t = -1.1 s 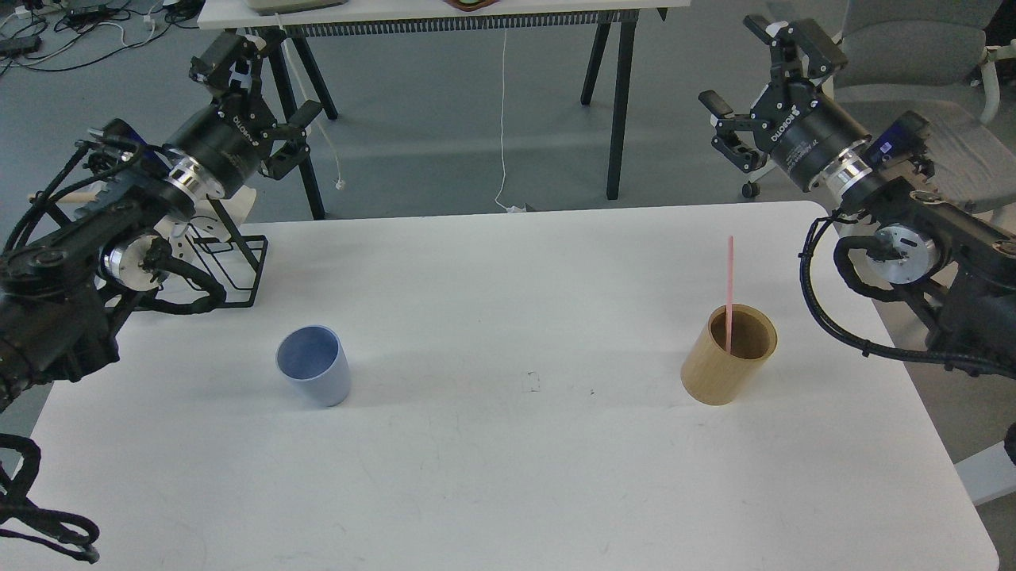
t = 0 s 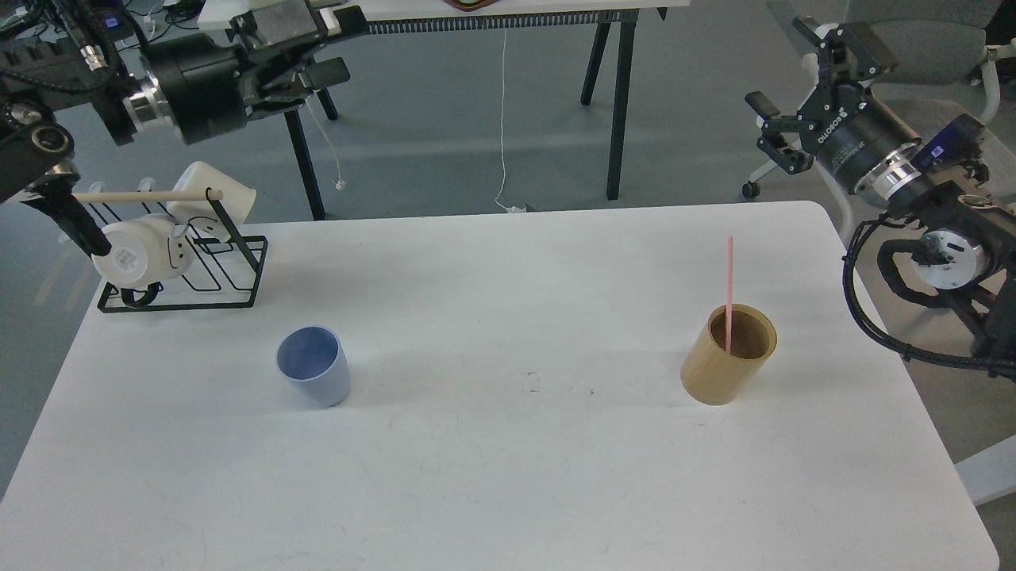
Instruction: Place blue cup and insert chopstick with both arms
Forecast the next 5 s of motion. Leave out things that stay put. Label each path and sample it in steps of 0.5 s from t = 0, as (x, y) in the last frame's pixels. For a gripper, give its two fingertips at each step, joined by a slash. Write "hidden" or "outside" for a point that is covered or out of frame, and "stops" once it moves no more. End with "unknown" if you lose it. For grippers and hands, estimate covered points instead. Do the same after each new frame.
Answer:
blue cup: (314, 365) (314, 365) (314, 365) (337, 335) (367, 295) (449, 250) (501, 312) (532, 352) stops
robot's left gripper: (360, 17)/(344, 65) (316, 285)/(271, 256) (305, 345)/(263, 320) (301, 350)/(282, 339) (293, 338)/(293, 338) (458, 214)/(458, 214) (542, 301)/(542, 301) (523, 324)/(521, 319) (527, 330)/(513, 304) (539, 216)/(493, 219) (458, 116)/(448, 167)
robot's right gripper: (796, 26)/(751, 95) (807, 44)/(763, 111) (813, 44)/(768, 111) (834, 43)/(787, 110) (835, 45)/(789, 112) outside/(945, 43) outside outside outside (834, 101)/(830, 156) (732, 218)/(770, 213)

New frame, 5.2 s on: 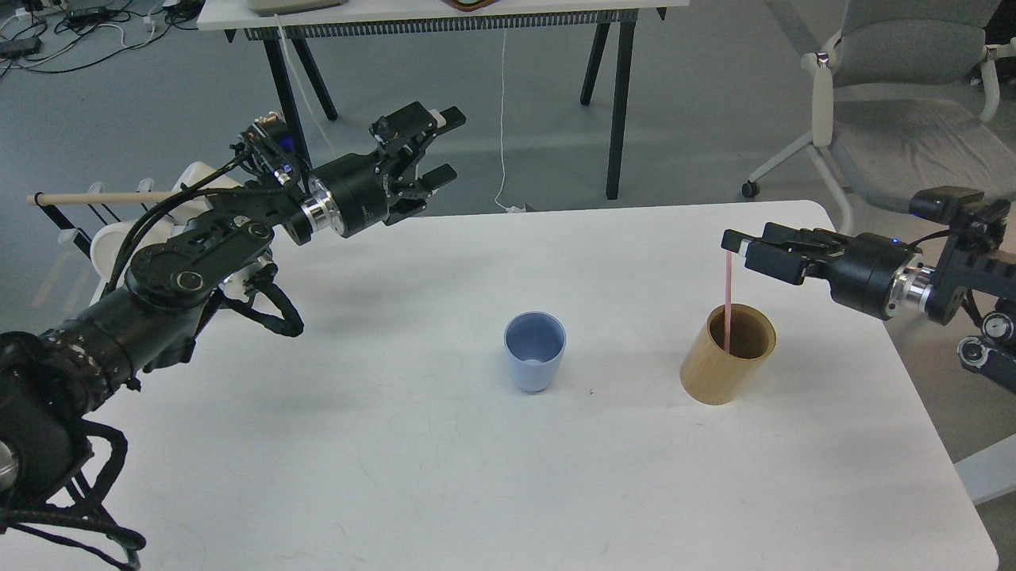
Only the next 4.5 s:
pink chopstick: (729, 309) (729, 306) (729, 302) (748, 256) (677, 188) (573, 216) (532, 265) (524, 294) (522, 306) (521, 306)
robot's left gripper: (461, 125)/(452, 176) (458, 136)/(448, 187) (455, 142)/(447, 192) (449, 136)/(443, 188) (426, 156)/(420, 206) (394, 183)/(388, 231) (392, 186)/(386, 235) (392, 187)/(386, 236) (379, 171)/(375, 221) (303, 120)/(319, 176)
robot's right gripper: (727, 239)/(760, 233) (711, 252)/(727, 249) (719, 255)/(720, 255) (752, 206)/(752, 206) (736, 53)/(736, 53) (544, 154)/(544, 154) (521, 208)/(521, 208) (496, 249)/(527, 218) (536, 84)/(576, 77) (732, 27)/(693, 102)

